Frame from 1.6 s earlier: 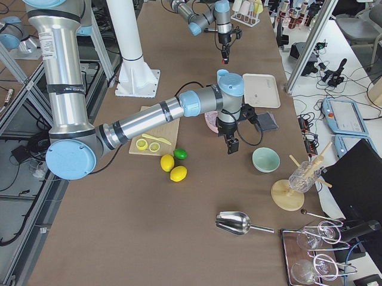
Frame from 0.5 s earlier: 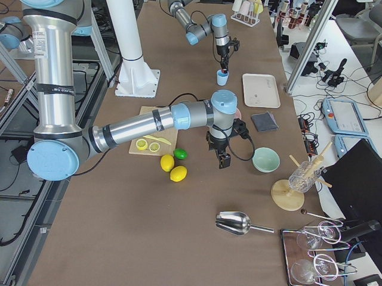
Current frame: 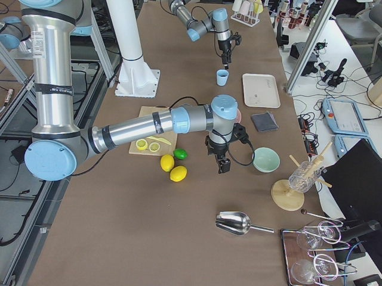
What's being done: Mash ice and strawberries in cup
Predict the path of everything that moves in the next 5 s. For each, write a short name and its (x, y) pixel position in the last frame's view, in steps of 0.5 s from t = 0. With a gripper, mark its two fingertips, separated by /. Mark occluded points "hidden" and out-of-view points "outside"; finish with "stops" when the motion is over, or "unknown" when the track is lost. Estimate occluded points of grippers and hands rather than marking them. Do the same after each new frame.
steel muddler with black tip: (215, 30) (215, 30) (215, 30) (215, 30) (215, 30) (215, 30) (215, 30) (217, 30) (218, 30) (224, 31) (235, 39)
robot's left gripper: (228, 65)/(225, 71) (239, 40)/(238, 47) (240, 21)/(241, 27) (232, 21)/(232, 27) (227, 23)/(227, 29) (225, 27)/(225, 33) (225, 30)/(224, 34) (224, 31)/(224, 33) (224, 31)/(224, 33) (234, 32)/(234, 34) (253, 35)/(253, 37)
robot's right gripper: (211, 155)/(221, 172) (210, 156)/(220, 172) (208, 160)/(218, 177) (207, 163)/(218, 179) (209, 165)/(220, 181) (210, 166)/(221, 182) (210, 167)/(221, 182) (211, 165)/(222, 180) (211, 164)/(222, 180) (212, 163)/(223, 178) (211, 161)/(222, 176)

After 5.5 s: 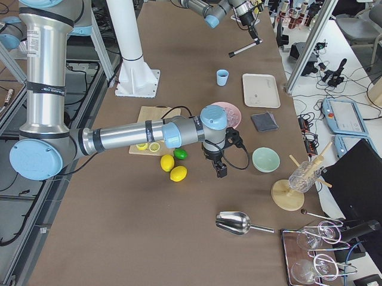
steel muddler with black tip: (245, 48) (239, 54) (232, 61) (233, 62) (235, 62) (237, 62) (236, 63) stops
robot's left gripper: (257, 45)/(256, 46) (248, 51)/(248, 52) (242, 57)/(241, 58) (242, 57)/(242, 59) (247, 55)/(246, 56) (247, 56)/(247, 57) (245, 58)/(244, 60) (242, 61)/(241, 62) (243, 56)/(242, 57) (246, 54)/(245, 55) (243, 59)/(242, 61)

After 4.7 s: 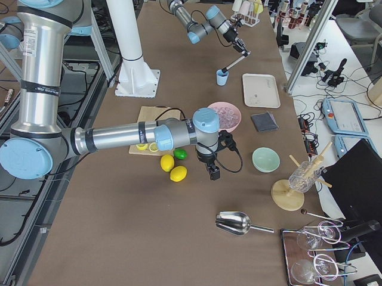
steel muddler with black tip: (236, 62) (233, 65) (235, 63) (241, 52) (242, 39) (232, 29) (224, 27) (221, 28) (219, 31) stops
robot's left gripper: (246, 56)/(245, 57) (242, 61)/(241, 62) (242, 60)/(241, 62) (254, 46)/(253, 47) (253, 35)/(253, 37) (240, 27)/(240, 29) (231, 25)/(231, 27) (228, 29)/(227, 30) (231, 25)/(230, 29) (238, 7)/(239, 11) (232, 3)/(233, 6)
robot's right gripper: (203, 161)/(213, 178) (203, 160)/(213, 177) (203, 160)/(213, 177) (203, 161)/(213, 177) (202, 161)/(212, 177) (202, 161)/(213, 177) (202, 160)/(213, 176) (202, 161)/(212, 177) (202, 161)/(212, 177) (201, 163)/(210, 180) (200, 174)/(207, 192)

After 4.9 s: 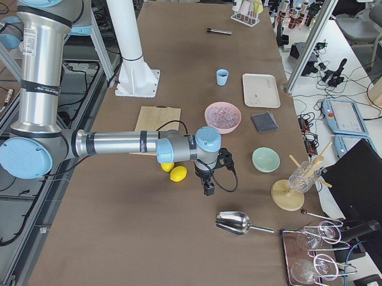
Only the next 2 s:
robot's left gripper: (233, 3)/(234, 6) outside outside outside outside

